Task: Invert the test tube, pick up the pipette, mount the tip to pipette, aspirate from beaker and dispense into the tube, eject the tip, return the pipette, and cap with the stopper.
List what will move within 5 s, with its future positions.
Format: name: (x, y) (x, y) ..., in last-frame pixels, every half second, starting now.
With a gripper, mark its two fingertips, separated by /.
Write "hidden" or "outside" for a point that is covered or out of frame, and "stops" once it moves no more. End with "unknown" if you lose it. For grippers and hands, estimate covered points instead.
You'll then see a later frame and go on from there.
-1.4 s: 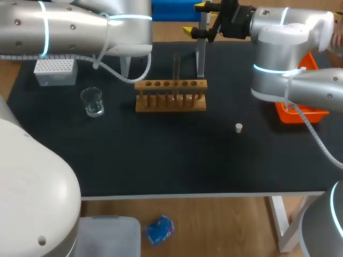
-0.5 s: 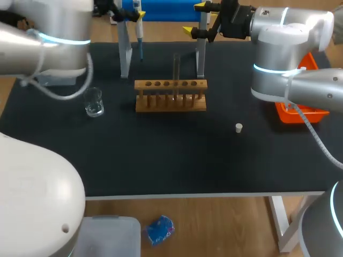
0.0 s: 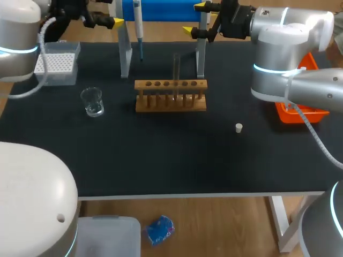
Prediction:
robot's left gripper: (114, 0)/(123, 20) outside/(120, 19) (117, 16)/(122, 38) (134, 32)/(140, 51) (146, 44)/(155, 61) stops
robot's right gripper: (182, 28)/(192, 9) (182, 28)/(192, 9) (182, 28)/(192, 9) (182, 28)/(192, 9) (182, 28)/(192, 9) (182, 28)/(192, 9) (185, 30)/(195, 11) (212, 57)/(221, 37) (237, 91)/(243, 72) (244, 100)/(245, 79) (241, 107)/(242, 88)

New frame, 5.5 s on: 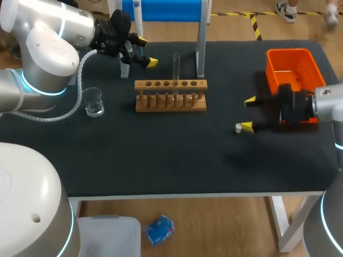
small white stopper: (239, 128) (239, 128) (239, 128) (239, 128) (239, 128) (239, 128) (238, 124) (237, 103) (221, 62) (196, 40) (182, 44)
robot's right gripper: (240, 125)/(243, 106) (238, 132)/(240, 113) (236, 132)/(237, 119) (236, 131)/(236, 122) (235, 131)/(235, 122) (233, 128)/(234, 124) (234, 125)/(234, 122) (233, 106)/(233, 103) (218, 55)/(219, 51) (189, 34)/(189, 30) (173, 43)/(174, 40)

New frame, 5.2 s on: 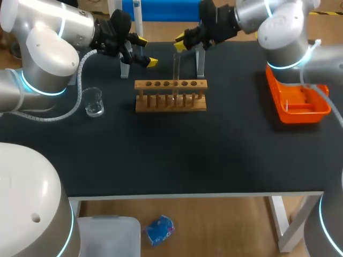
small white stopper: (179, 48) (178, 52) (177, 53) stops
robot's right gripper: (174, 47)/(174, 43) (172, 51)/(172, 47) (171, 53)/(171, 49) (172, 54)/(172, 50) (172, 56)/(172, 51) (171, 56)/(173, 38) (174, 51)/(174, 39) (174, 44)/(174, 44) (172, 48)/(172, 48) (171, 50)/(171, 50) (170, 51)/(170, 51)

